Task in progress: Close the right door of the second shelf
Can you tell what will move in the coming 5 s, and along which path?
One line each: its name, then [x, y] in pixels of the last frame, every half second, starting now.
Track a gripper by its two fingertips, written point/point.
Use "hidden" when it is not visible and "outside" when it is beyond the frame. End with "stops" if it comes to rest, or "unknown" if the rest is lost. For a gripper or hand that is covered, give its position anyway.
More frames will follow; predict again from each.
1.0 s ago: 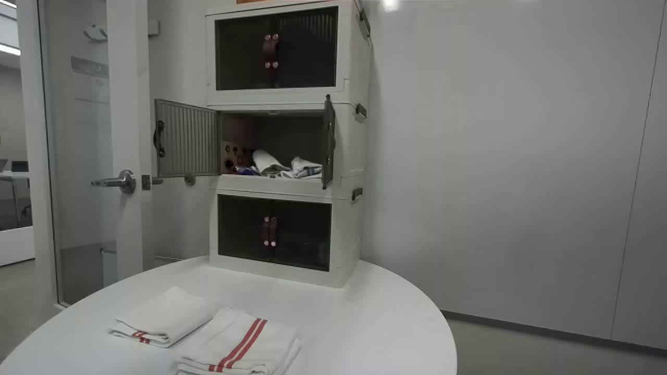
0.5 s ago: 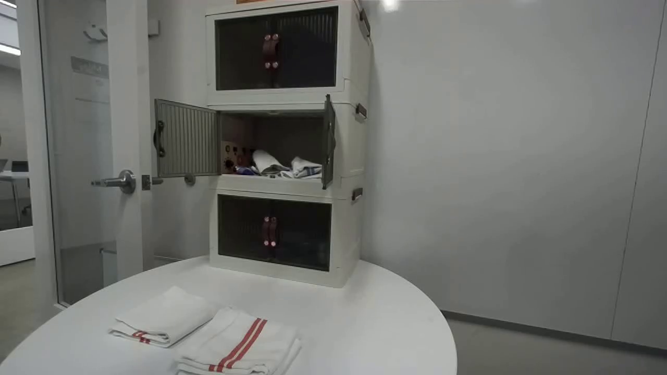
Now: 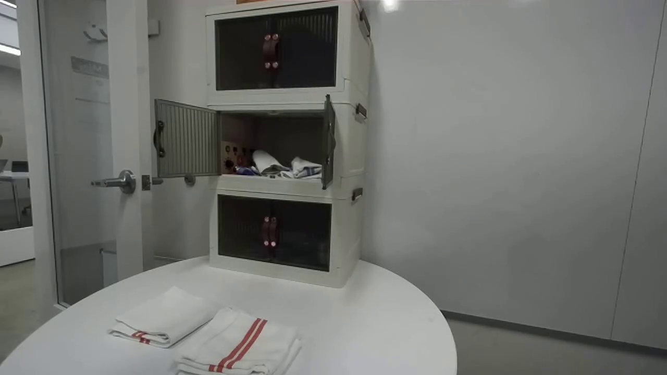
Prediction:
translucent gray cabinet door: [329, 142] [329, 142] [329, 142] [329, 142] [329, 142] [329, 142] [328, 142] [326, 142] [305, 143] stops
gripper: outside outside/[169, 2] [271, 25]/[226, 40] [326, 58]/[282, 72] [328, 62]/[284, 75] [333, 72]/[292, 84] [340, 97]/[302, 107] [337, 106]/[301, 114] [291, 112]/[255, 111] [271, 113]/[235, 109] [290, 121]/[260, 125]

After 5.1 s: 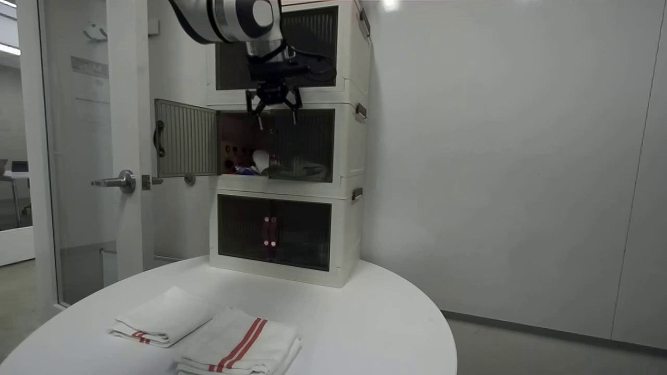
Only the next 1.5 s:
gripper: [294, 124]/[264, 129] [299, 138]/[270, 144] [314, 115]/[284, 122] [316, 74]/[277, 82]

